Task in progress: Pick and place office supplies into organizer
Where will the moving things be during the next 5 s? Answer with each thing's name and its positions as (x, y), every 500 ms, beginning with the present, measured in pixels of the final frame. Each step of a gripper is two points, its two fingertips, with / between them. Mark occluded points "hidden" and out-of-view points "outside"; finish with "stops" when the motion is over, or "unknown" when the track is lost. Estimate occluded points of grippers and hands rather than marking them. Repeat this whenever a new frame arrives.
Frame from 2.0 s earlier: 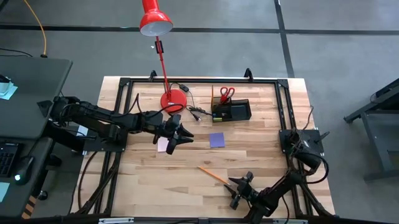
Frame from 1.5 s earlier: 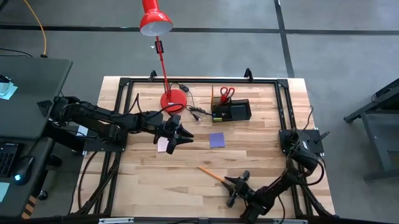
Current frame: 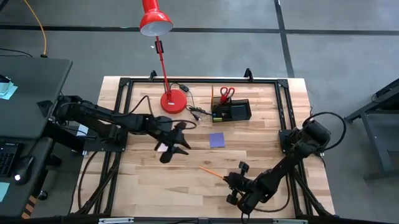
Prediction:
orange pencil: (215, 174) (211, 162) (206, 152) (202, 150) (201, 150) (201, 151) (196, 148) (200, 125) (203, 106) stops
robot's left gripper: (190, 149)/(188, 154) (194, 146)/(192, 151) (195, 137)/(192, 146) (193, 139)/(189, 147) (192, 143)/(188, 149) (190, 149)/(189, 150) (181, 144)/(181, 144) (190, 131)/(190, 131) (198, 120)/(198, 120) (201, 119)/(201, 119) (201, 120)/(201, 120)
robot's right gripper: (223, 179)/(223, 179) (221, 167)/(221, 167) (217, 158)/(217, 158) (213, 155)/(213, 155) (210, 155)/(210, 155) (210, 155)/(210, 155) (212, 153)/(213, 150) (228, 133)/(234, 129) (224, 115)/(232, 112) (212, 104)/(218, 100) (206, 98)/(210, 95)

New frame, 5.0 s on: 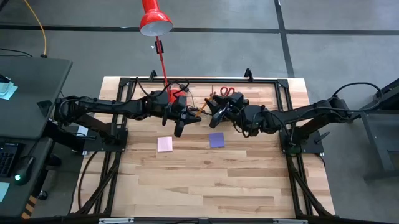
orange pencil: (205, 105) (204, 106) (218, 102) (221, 99) (222, 97) (222, 99) (223, 99) (225, 99) stops
robot's left gripper: (201, 120)/(201, 120) (198, 121)/(198, 123) (179, 101)/(180, 108) (161, 92)/(163, 99) (156, 91)/(158, 97) (156, 91)/(158, 97) (156, 92)/(158, 98) (156, 92)/(158, 98) (156, 92)/(158, 98) (159, 96)/(160, 102) (164, 106)/(164, 112)
robot's right gripper: (206, 98)/(210, 95) (206, 95)/(206, 95) (217, 91)/(217, 91) (220, 86)/(220, 86) (214, 80)/(214, 80) (209, 87)/(209, 87) (211, 86)/(211, 86) (216, 89)/(217, 88) (218, 87)/(223, 84) (207, 100)/(211, 96) (211, 131)/(216, 129)

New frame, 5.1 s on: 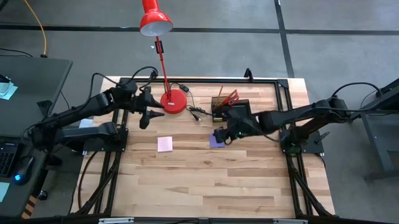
robot's left gripper: (164, 108)/(164, 114) (171, 117)/(171, 123) (176, 122)/(175, 128) (176, 121)/(175, 128) (177, 121)/(177, 127) (177, 122)/(176, 128) (176, 123)/(176, 129) (178, 121)/(178, 126) stops
robot's right gripper: (213, 134)/(218, 133) (227, 139)/(233, 140) (219, 142)/(225, 141) (215, 141)/(220, 140) (201, 134)/(205, 132) (202, 136)/(206, 134) (223, 136)/(226, 136) (226, 137)/(230, 139) (222, 138)/(227, 140) (220, 138)/(224, 139) (219, 138)/(223, 139)

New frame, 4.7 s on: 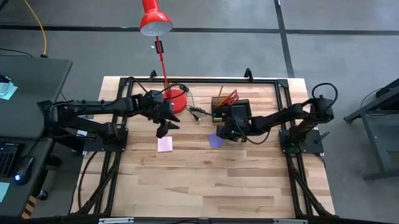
purple sticky note pad: (216, 140) (212, 140) (208, 141) (207, 141) stops
robot's left gripper: (179, 122)/(179, 128) (180, 123)/(179, 129) (180, 123)/(179, 129) (180, 124)/(179, 129) (187, 137)/(187, 138) (190, 137)/(190, 137) (196, 139)/(196, 139) (198, 140)/(198, 140) (199, 142)/(199, 142) (199, 145)/(199, 145) (199, 147)/(199, 147)
robot's right gripper: (218, 137)/(223, 138) (219, 139)/(220, 139) (216, 140)/(216, 140) (213, 135)/(213, 135) (211, 138)/(211, 138) (213, 144)/(216, 145) (215, 138)/(219, 140) (218, 139)/(222, 142) (213, 142)/(217, 144) (210, 139)/(213, 142) (209, 140)/(212, 142)

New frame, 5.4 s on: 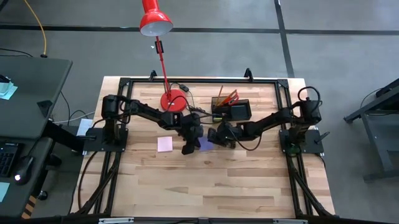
purple sticky note pad: (205, 143) (205, 146) (204, 148) stops
robot's left gripper: (198, 147)/(198, 147) (198, 147)/(198, 147) (198, 148)/(198, 148) (196, 148)/(195, 149) (195, 144)/(194, 146) (197, 150)/(197, 150) (196, 155)/(196, 155) stops
robot's right gripper: (208, 142)/(212, 144) (206, 143)/(210, 145) (209, 150)/(210, 150) (211, 150)/(211, 150) (207, 148)/(207, 148) (209, 144)/(213, 144) (210, 145)/(214, 145) (206, 146)/(209, 146) (211, 146)/(214, 146) (209, 151)/(212, 151) (205, 147)/(206, 147)

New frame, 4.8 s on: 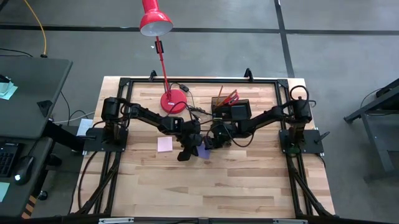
purple sticky note pad: (203, 151) (201, 147) (221, 140) (249, 120) (251, 109) (245, 106) (243, 105) (240, 108) (238, 110) stops
robot's left gripper: (196, 157)/(196, 157) (193, 152)/(193, 152) (193, 135)/(192, 136) (191, 133)/(190, 138) (196, 131)/(195, 135) (197, 130)/(196, 134) (197, 128)/(196, 132) (199, 126)/(198, 131) (199, 127)/(198, 131) (199, 127)/(198, 131) (195, 127)/(194, 131)
robot's right gripper: (205, 148)/(207, 148) (206, 145)/(206, 145) (223, 138)/(223, 138) (252, 118)/(252, 118) (254, 105)/(254, 105) (245, 101)/(245, 101) (245, 101)/(245, 101) (242, 104)/(242, 104) (239, 108)/(239, 108) (237, 107)/(241, 106) (241, 106)/(247, 105)

